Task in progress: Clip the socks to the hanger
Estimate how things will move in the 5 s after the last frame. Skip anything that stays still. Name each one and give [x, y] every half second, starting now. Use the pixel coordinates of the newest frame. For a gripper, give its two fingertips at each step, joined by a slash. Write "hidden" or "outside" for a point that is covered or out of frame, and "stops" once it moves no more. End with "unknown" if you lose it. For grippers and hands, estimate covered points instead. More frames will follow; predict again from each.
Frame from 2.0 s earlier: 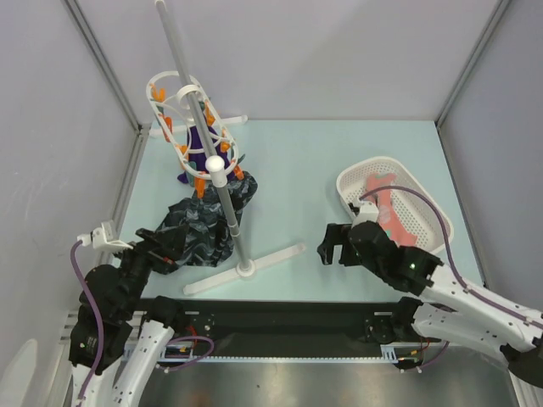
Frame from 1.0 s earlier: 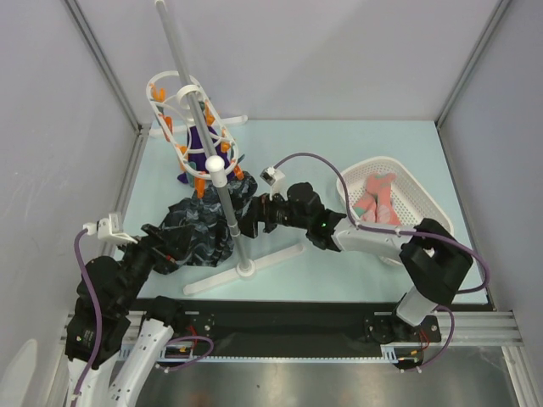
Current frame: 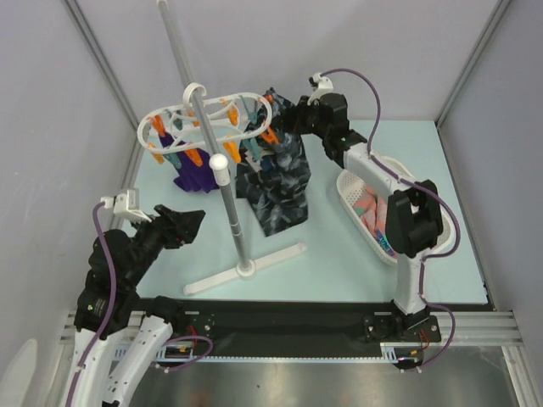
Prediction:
white round clip hanger: [204, 124] [193, 130] stops
purple sock: [192, 167] [164, 218] [175, 199] [176, 202] [176, 203] stops
white, navy and yellow sock: [260, 160] [252, 172] [251, 174] [250, 174] hidden hidden [250, 174] hidden hidden hidden [250, 174]
robot's left gripper: [185, 214]/[202, 211] [203, 205]/[219, 202] [194, 190]/[212, 188] [201, 191]/[216, 188] [207, 194]/[216, 191] [201, 191]/[214, 187] [208, 185]/[219, 181] [210, 182]/[220, 178] [207, 185]/[217, 182] [206, 188]/[217, 185] [212, 182]/[222, 179]
robot's right gripper: [285, 119]/[285, 119] [290, 138]/[310, 138] [302, 160]/[318, 158] [245, 183]/[249, 179] [236, 177]/[238, 174] [223, 156]/[228, 149] [228, 154]/[231, 150] [227, 169]/[235, 154] [232, 170]/[240, 151] [227, 165]/[232, 148] [226, 160]/[227, 155]

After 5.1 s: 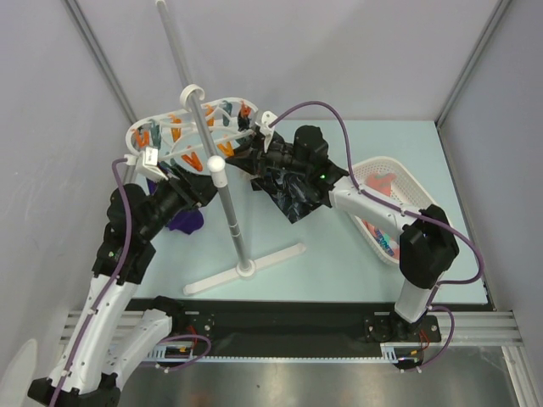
purple sock: [176, 206] [177, 202] [178, 200] [178, 196] [176, 193] [176, 193] [175, 196] [173, 200] [172, 196] stops
white, navy and yellow sock: [250, 174] [251, 178] [252, 183] [251, 188] [249, 192] [249, 192] [248, 195] [244, 202] stops
robot's left gripper: [212, 181]/[223, 177] [212, 162]/[223, 158] [219, 155]/[231, 149] [218, 150]/[229, 144] [221, 150]/[232, 143] [223, 149]/[231, 144] [225, 138]/[226, 138] [226, 141]/[227, 140] [226, 143]/[228, 142] stops
robot's right gripper: [226, 159]/[227, 155] [230, 159]/[232, 156] [228, 166]/[230, 164] [226, 170]/[228, 168] [227, 169]/[229, 166] [226, 169]/[228, 166] [231, 168]/[244, 153] [255, 162]/[270, 150] [369, 167]/[385, 174] [400, 214]/[411, 227] [402, 235]/[404, 239]

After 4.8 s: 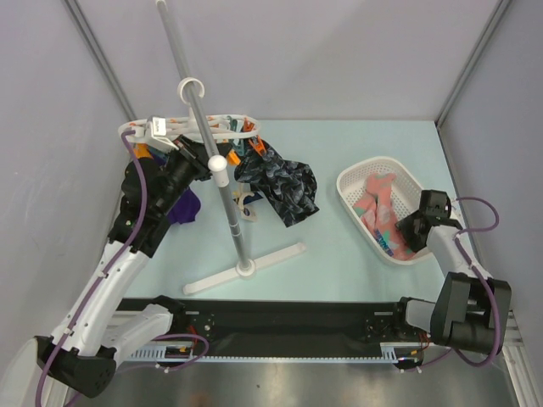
pink sock with green dots: [390, 214] [392, 205] [395, 187] [409, 174] [384, 186] [370, 189] [367, 189] stops
pink sock with green dots: [374, 218] [378, 220] [381, 220] [382, 220] [384, 224] stops
robot's right gripper: [400, 230]/[408, 242] [411, 216]/[411, 216] [411, 175]/[411, 175] [430, 144]/[430, 144] [388, 164]/[388, 164] [360, 169]/[374, 173] [366, 173]/[380, 192] [368, 179]/[371, 196] [373, 187]/[373, 205] [370, 191]/[369, 207] [372, 189]/[372, 198]

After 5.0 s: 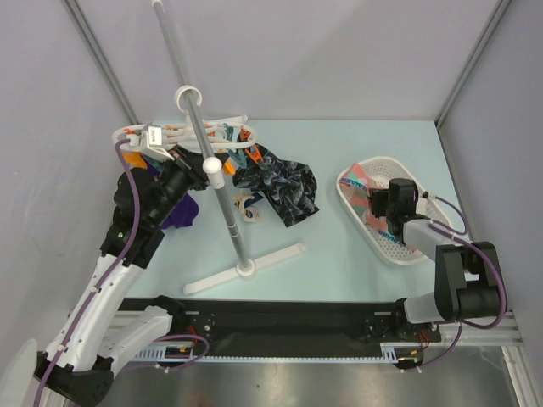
pink sock with green dots: [365, 187] [366, 190] [368, 192] [370, 194] stops
pink sock with green dots: [386, 226] [388, 226] [390, 226] [393, 226] stops
robot's right gripper: [372, 189]/[372, 196] [379, 173]/[379, 173] [384, 149]/[384, 149] [341, 195]/[341, 195] [384, 183]/[384, 183] [392, 183]/[392, 183] [377, 200]/[378, 201] [374, 199]/[380, 208] [370, 195]/[374, 207] [371, 190]/[373, 204] [369, 186]/[370, 200]

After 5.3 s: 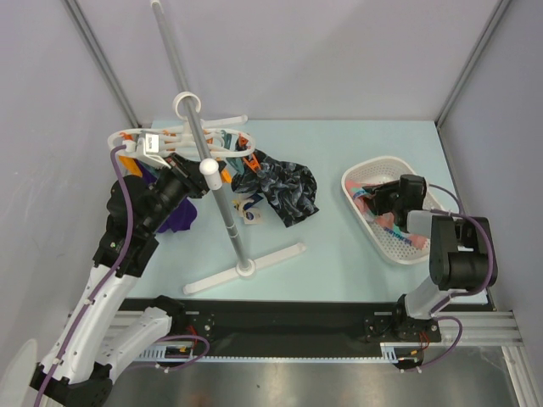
pink sock with green dots: [370, 198] [379, 181] [340, 192] [290, 223] [274, 220] [263, 223] [259, 224] [257, 222] [255, 222] [254, 222] [252, 218]
pink sock with green dots: [398, 228] [393, 223] [388, 219] [385, 219] [385, 219] [385, 219] [385, 219] [385, 219] [385, 219] [385, 219] [383, 212]
robot's left gripper: [220, 162]/[221, 162] [220, 163]/[222, 162] [220, 166]/[222, 165] [226, 164]/[228, 163] [226, 165]/[228, 165] [225, 168]/[227, 167] [227, 168]/[228, 167] [225, 166]/[226, 166] [222, 171]/[229, 170] [210, 185]/[224, 181] [174, 203]/[191, 198]
robot's right gripper: [365, 187]/[366, 197] [379, 160]/[379, 160] [316, 172]/[316, 172] [275, 199]/[275, 199] [255, 190]/[255, 190] [248, 191]/[248, 191] [242, 196]/[242, 196] [238, 188]/[238, 188] [236, 186]/[236, 186] [234, 187]/[236, 183] [252, 193]/[262, 188]

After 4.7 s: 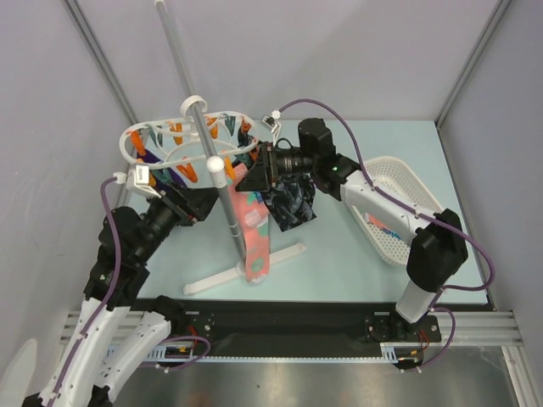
purple sock: [171, 194] [173, 202] [174, 203] [173, 202] [177, 209] stops
pink sock with green dots: [253, 221] [252, 216] [255, 205] [258, 192] [261, 181] [262, 177] stops
pink sock with green dots: [385, 219] [382, 209] [381, 205] [379, 203] hidden hidden [379, 203] stops
robot's left gripper: [204, 191]/[219, 187] [162, 201]/[180, 196] [159, 198]/[176, 195] [161, 204]/[177, 201] [162, 205]/[178, 202] [166, 202]/[181, 199] [181, 202]/[197, 198] [187, 202]/[199, 197] [189, 200]/[200, 194] [198, 195]/[206, 188] [205, 188]/[212, 180]
robot's right gripper: [236, 189]/[240, 184] [257, 199]/[268, 194] [247, 226]/[258, 221] [258, 188]/[268, 187] [266, 167]/[277, 167] [274, 184]/[288, 179] [235, 187]/[242, 176] [215, 180]/[221, 167] [207, 185]/[211, 172] [206, 180]/[208, 174] [208, 179]/[208, 179]

